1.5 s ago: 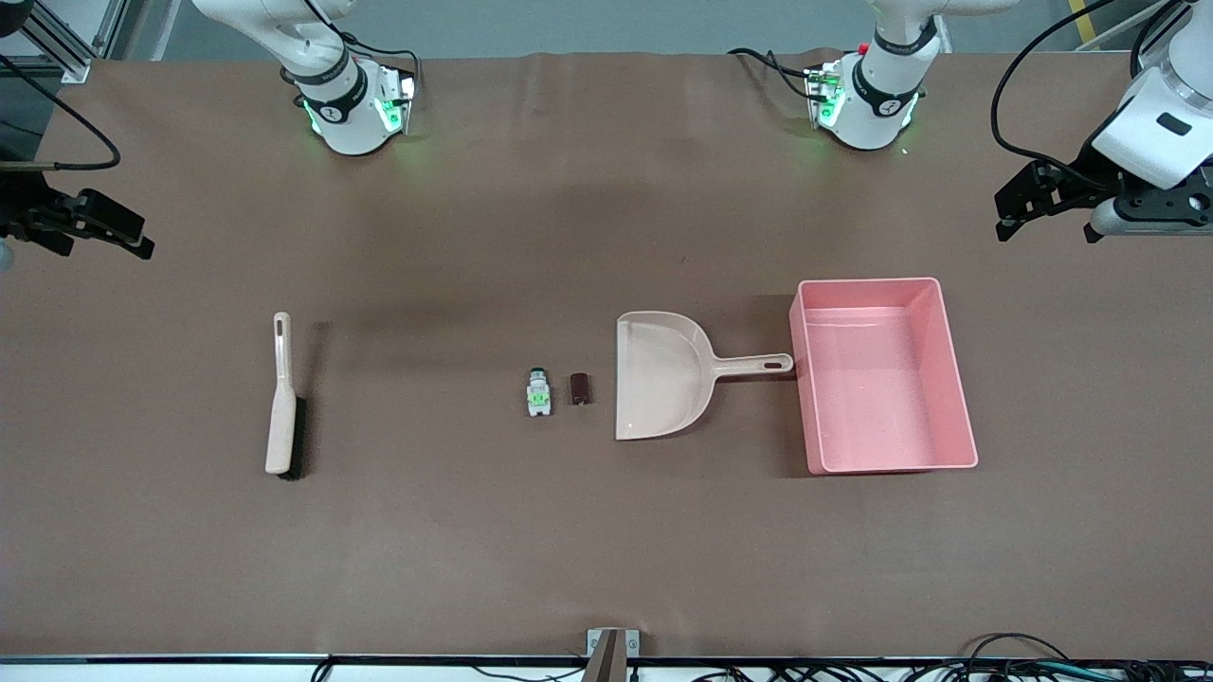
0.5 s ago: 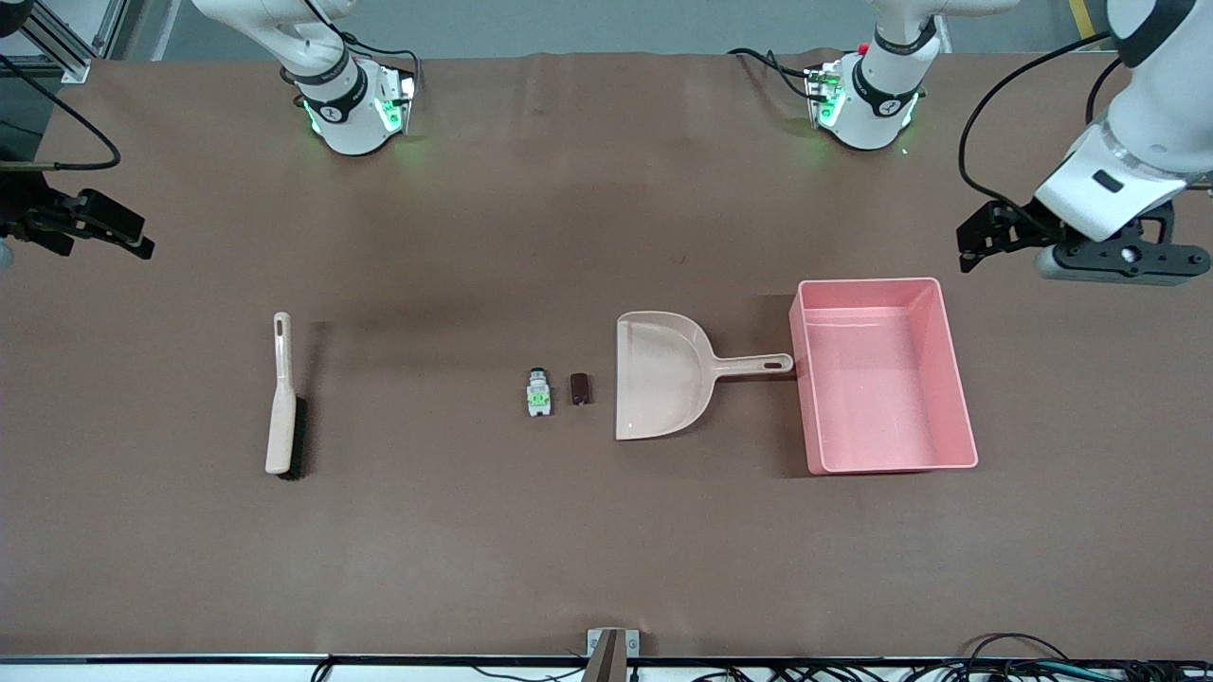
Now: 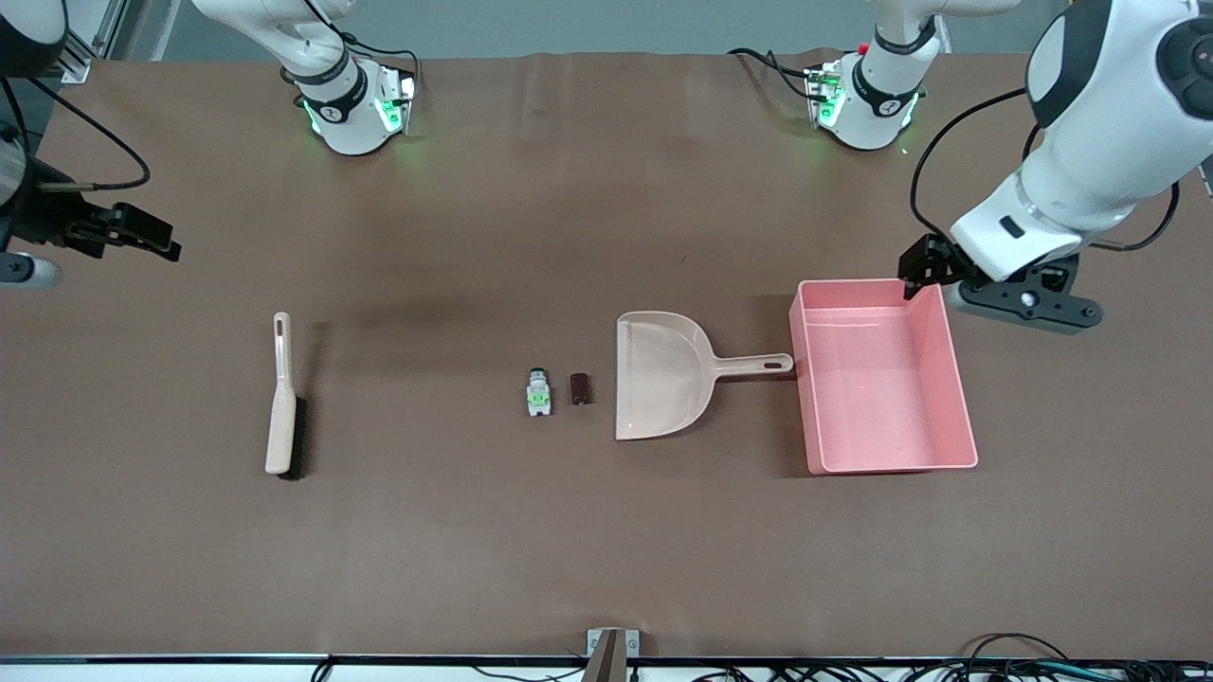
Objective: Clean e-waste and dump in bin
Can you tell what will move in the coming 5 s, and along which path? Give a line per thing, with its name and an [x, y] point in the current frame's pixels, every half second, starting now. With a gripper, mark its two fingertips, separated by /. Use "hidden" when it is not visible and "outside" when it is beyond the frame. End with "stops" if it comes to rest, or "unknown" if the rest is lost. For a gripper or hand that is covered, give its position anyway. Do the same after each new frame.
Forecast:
robot's left gripper: [907, 297]/[981, 313] [862, 309]/[927, 340] [821, 335]/[872, 378] [791, 352]/[828, 400] [770, 365]/[797, 415] [743, 355]/[763, 405] [729, 350]/[745, 398] [732, 342]/[742, 389] [734, 348]/[740, 391] stops
robot's right gripper: [108, 252]/[178, 255] [165, 276]/[226, 280] [209, 281]/[263, 285] [222, 292]/[274, 296] [262, 323]/[312, 324] [259, 337]/[309, 339] [254, 349]/[301, 351] [262, 352]/[298, 354] [274, 356]/[294, 357] stops

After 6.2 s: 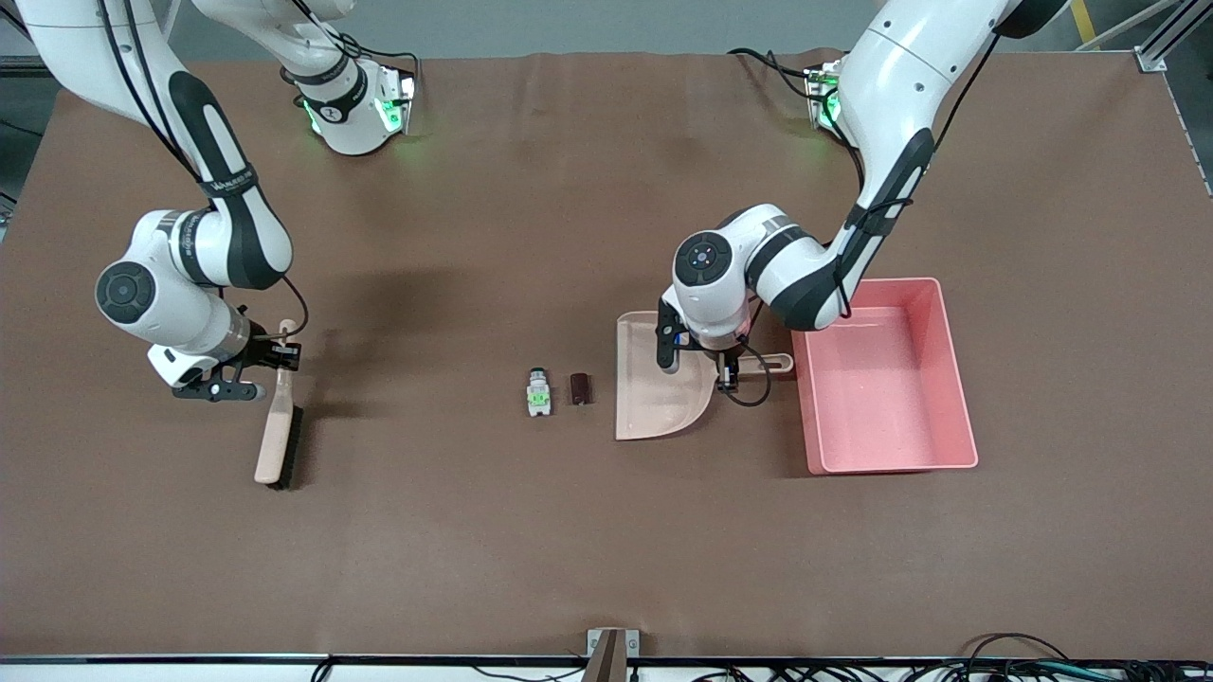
beige hand brush: [281, 415] [337, 406] [411, 384] [467, 367] [506, 364] [535, 366] [554, 364] [570, 358] [584, 353] [598, 348] [618, 343]
small white and green electronic module: [538, 392] [538, 392] [538, 392] [538, 392] [539, 392] [553, 396] [571, 398] [585, 394] [599, 391] [611, 387] [626, 385]
small dark electronic component: [580, 388] [580, 388] [580, 388] [580, 388] [580, 388] [581, 388] [589, 388] [605, 386] [617, 383] [639, 380] [675, 379]
robot's right gripper: [279, 365]/[293, 366] [329, 365]/[343, 365] [408, 335]/[422, 336] [464, 315]/[477, 316] [515, 312]/[529, 314] [537, 320]/[551, 322] [560, 315]/[574, 317] [571, 310]/[585, 312] [586, 307]/[600, 308] [598, 299]/[612, 301] [622, 295]/[636, 297]

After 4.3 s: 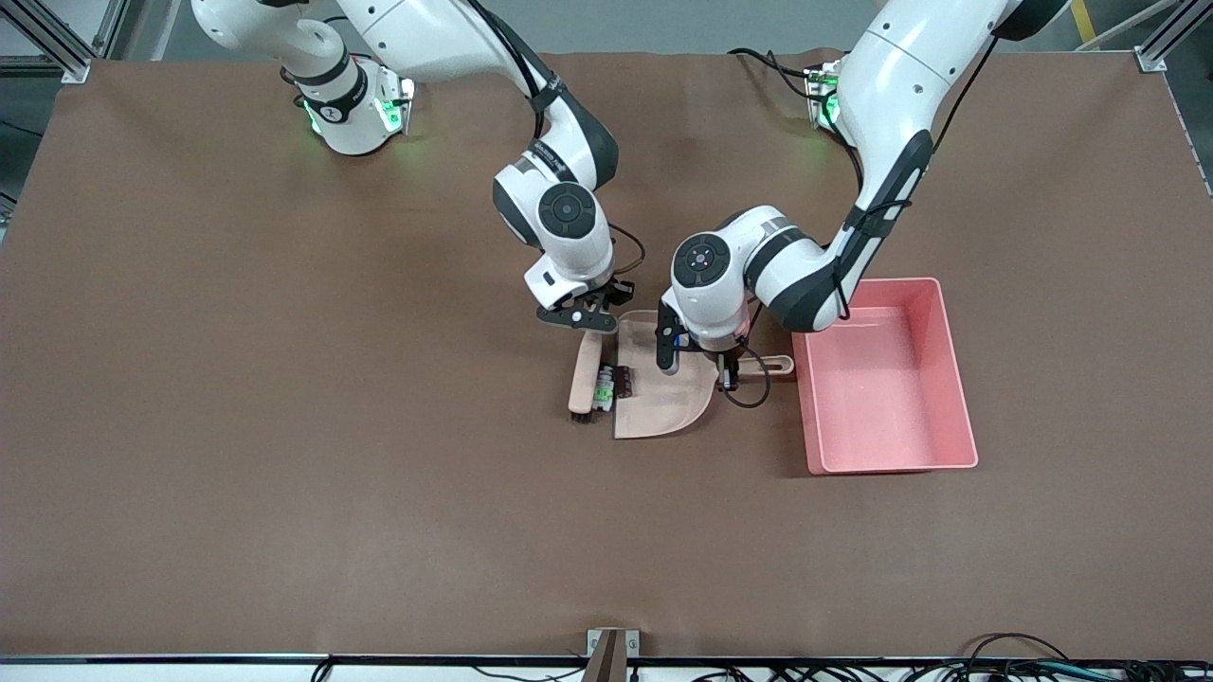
beige hand brush: [589, 350] [610, 345] [624, 342] [634, 341] [638, 338] [608, 339] [499, 345] [365, 339] [283, 320] [256, 311] [258, 313]
beige dustpan: [675, 373] [675, 373] [677, 373] [680, 373] [683, 373] [684, 373] [678, 374] [657, 379] [639, 386] [674, 393] [764, 396]
small white and green electronic module: [605, 388] [620, 386] [633, 385] [644, 385] [650, 385] [650, 386] [642, 388] [623, 392] [607, 398] [644, 405] [740, 407]
small dark electronic component: [624, 381] [661, 379] [675, 378] [676, 377] [685, 376] [691, 375] [681, 377] [670, 383] [664, 389] [699, 394] [788, 392]
robot's left gripper: [732, 365]/[732, 381] [732, 365]/[733, 381] [733, 365]/[733, 381] [736, 366]/[737, 383] [741, 364]/[741, 381] [741, 364]/[741, 381] [740, 364]/[741, 381] [715, 375]/[715, 392] [693, 379]/[694, 396] [722, 385]/[725, 403] [833, 387]/[840, 407]
robot's right gripper: [592, 302]/[606, 304] [609, 296]/[622, 298] [631, 292]/[645, 294] [644, 292]/[658, 295] [647, 289]/[660, 291] [630, 283]/[644, 285] [502, 291]/[517, 292] [362, 288]/[376, 290] [275, 270]/[289, 272] [264, 265]/[277, 266] [273, 269]/[286, 270]

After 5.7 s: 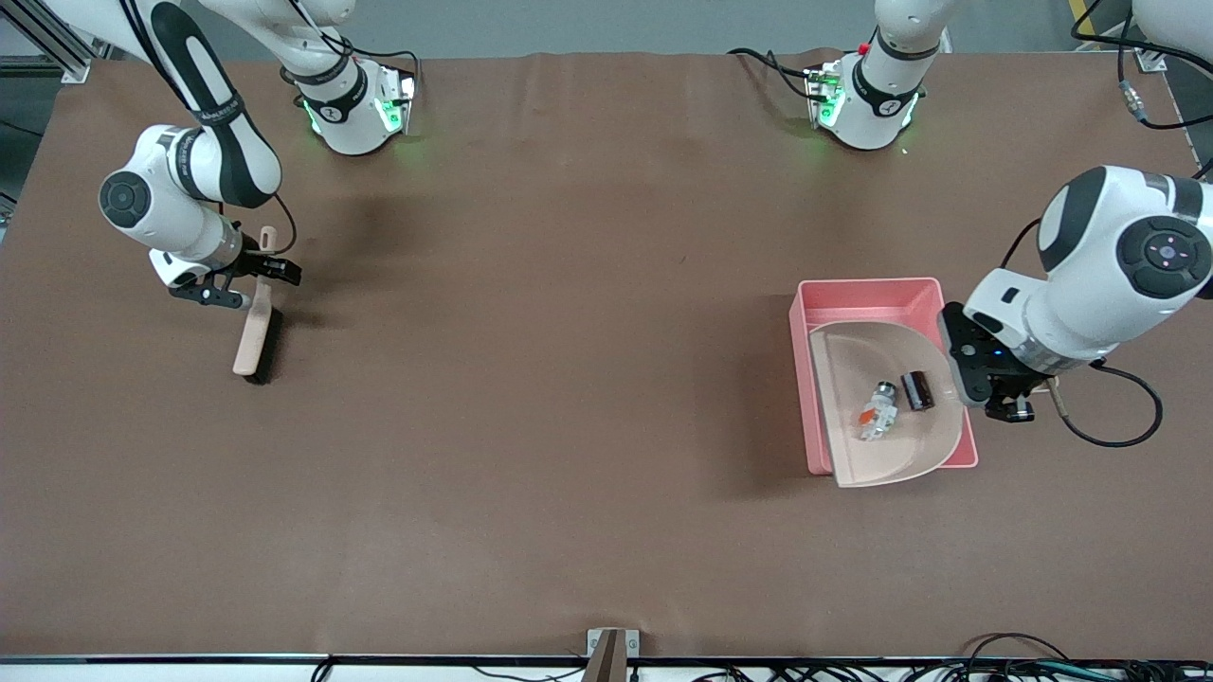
beige dustpan: [895, 400] [940, 382] [968, 378] [974, 376] [965, 383] [901, 392] [798, 387] [708, 379] [653, 375] [652, 381] [650, 390]
small white and green electronic module: [877, 411] [921, 392] [936, 394] [888, 416] [841, 445] hidden hidden hidden [845, 458] stops
small dark electronic component: [917, 390] [961, 375] [957, 377] [899, 397] [834, 420] hidden hidden hidden [821, 426] stops
robot's left gripper: [971, 383]/[977, 405] [1018, 367]/[1022, 388] [1059, 366]/[1062, 387] [1052, 353]/[1056, 374] [1066, 361]/[1072, 382] [999, 375]/[1006, 398] [820, 372]/[822, 393] [730, 371]/[731, 389] [711, 367]/[711, 385] [709, 369]/[711, 387] [710, 380]/[710, 397]
robot's right gripper: [261, 274]/[294, 280] [245, 276]/[290, 284] [168, 271]/[221, 282] [51, 217]/[122, 230] outside/[72, 255] [0, 259]/[88, 267] [15, 269]/[103, 274] [27, 275]/[113, 278] stops

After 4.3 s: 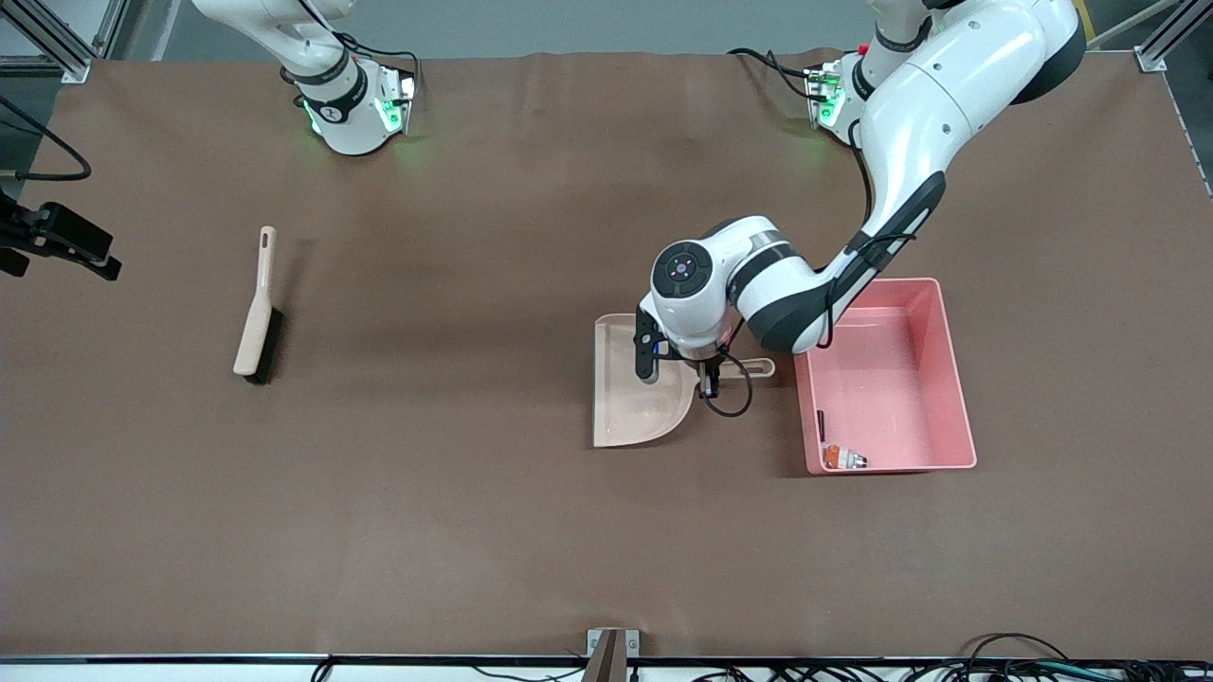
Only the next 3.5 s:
robot's left gripper: [712, 368]/[713, 386] [707, 377]/[708, 394] [707, 381]/[708, 401] [714, 378]/[724, 428] [797, 379]/[855, 421] [919, 369]/[1003, 380] [991, 279]/[1077, 278] [993, 222]/[1073, 219]

